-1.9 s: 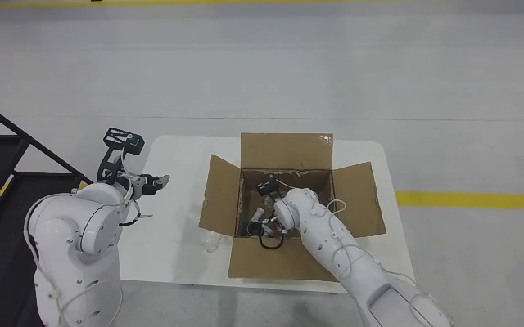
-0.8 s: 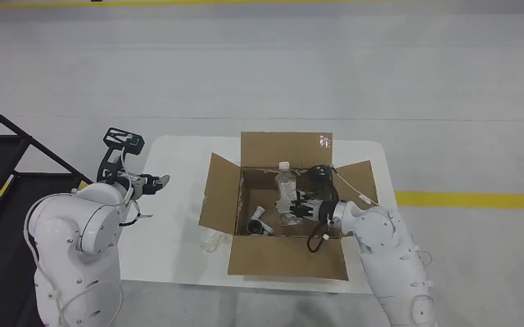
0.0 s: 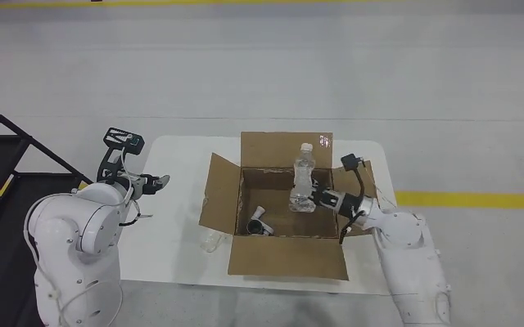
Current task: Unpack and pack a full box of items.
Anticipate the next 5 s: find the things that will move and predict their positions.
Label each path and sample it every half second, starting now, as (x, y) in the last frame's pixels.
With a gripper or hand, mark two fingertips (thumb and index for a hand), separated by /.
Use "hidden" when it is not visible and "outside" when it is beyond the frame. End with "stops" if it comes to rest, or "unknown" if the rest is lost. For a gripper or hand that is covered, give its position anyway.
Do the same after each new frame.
water bottle with blue label: (304, 179) (408, 172) (406, 200) (389, 217) (375, 235) (366, 241) (368, 241) (370, 240) hidden hidden hidden
right gripper: (296, 191)/(301, 184) (400, 174)/(404, 181) (393, 199)/(398, 205) (380, 228)/(387, 222) (367, 240)/(374, 234) (358, 241)/(366, 236) (356, 238)/(365, 235) (384, 209)/(390, 210) (354, 202)/(360, 199) (309, 202)/(317, 190) (295, 203)/(307, 193)

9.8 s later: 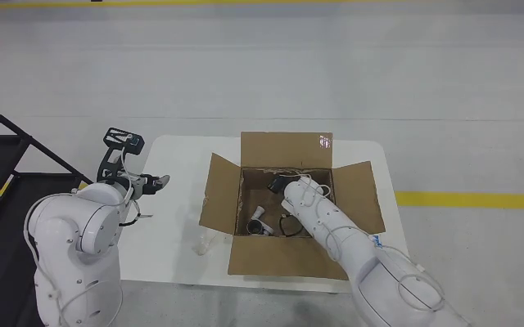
right gripper: (296, 203)/(309, 193) (296, 203)/(309, 194) (291, 206)/(304, 195) (289, 203)/(302, 193) (291, 202)/(304, 192) (285, 206)/(298, 195) (272, 212)/(284, 201) (263, 219)/(274, 207) (257, 225)/(268, 213) (255, 228)/(266, 217) (255, 229)/(267, 219)

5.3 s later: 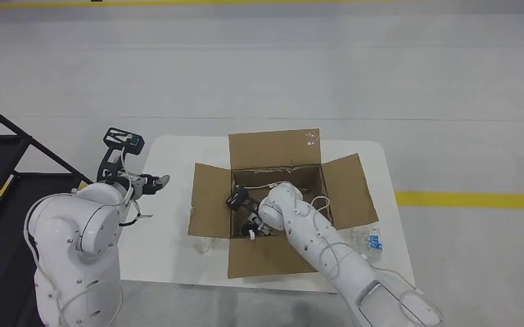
white plastic tool: (259, 222) (261, 222) (267, 222) (267, 222) (267, 222) (261, 204) (281, 195) (291, 190) (367, 187) (418, 212) (408, 236)
right gripper: (255, 230)/(267, 220) (259, 229)/(270, 219) (264, 228)/(275, 218) (264, 228)/(274, 220) (266, 227)/(272, 222) (259, 209)/(265, 204) (276, 202)/(283, 195) (285, 196)/(293, 189) (359, 193)/(369, 186) (410, 217)/(419, 211) (401, 243)/(410, 237)

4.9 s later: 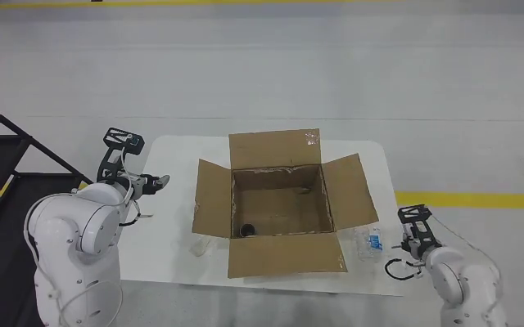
white plastic tool: (411, 235) (398, 240) (391, 241) (388, 241) (386, 240) hidden hidden (386, 240) stops
right gripper: (403, 243)/(413, 236) (391, 246)/(400, 240) (385, 248)/(394, 241) (387, 235)/(397, 236) (400, 213)/(405, 195) (358, 215)/(365, 198) (316, 217)/(324, 201) (291, 215)/(305, 205) (277, 216)/(292, 205) (246, 226)/(259, 214) (244, 227)/(257, 218)
passerby's hand: outside outside outside outside outside outside outside (485, 17)/(489, 21) (427, 28)/(429, 35) (267, 17)/(273, 22) (214, 33)/(221, 37)

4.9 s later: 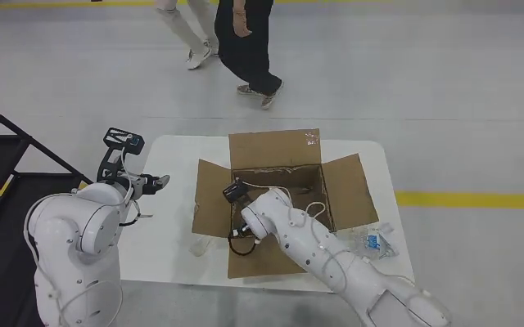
black cup: (247, 231) (247, 231) (247, 231) (251, 227) (270, 209) (289, 190) (298, 193) (346, 180) (372, 203) (376, 223) (364, 242)
right gripper: (244, 226)/(257, 217) (244, 231)/(257, 222) (246, 231)/(255, 225) (251, 228)/(257, 224) (269, 211)/(275, 206) (287, 194)/(293, 189) (296, 196)/(302, 191) (348, 181)/(353, 175) (377, 204)/(382, 198) (380, 224)/(385, 219) (366, 243)/(371, 237)
passerby's hand: (235, 32)/(242, 36) (133, 35)/(140, 40) (75, 39)/(84, 44) (30, 42)/(38, 47) outside outside outside outside outside outside outside

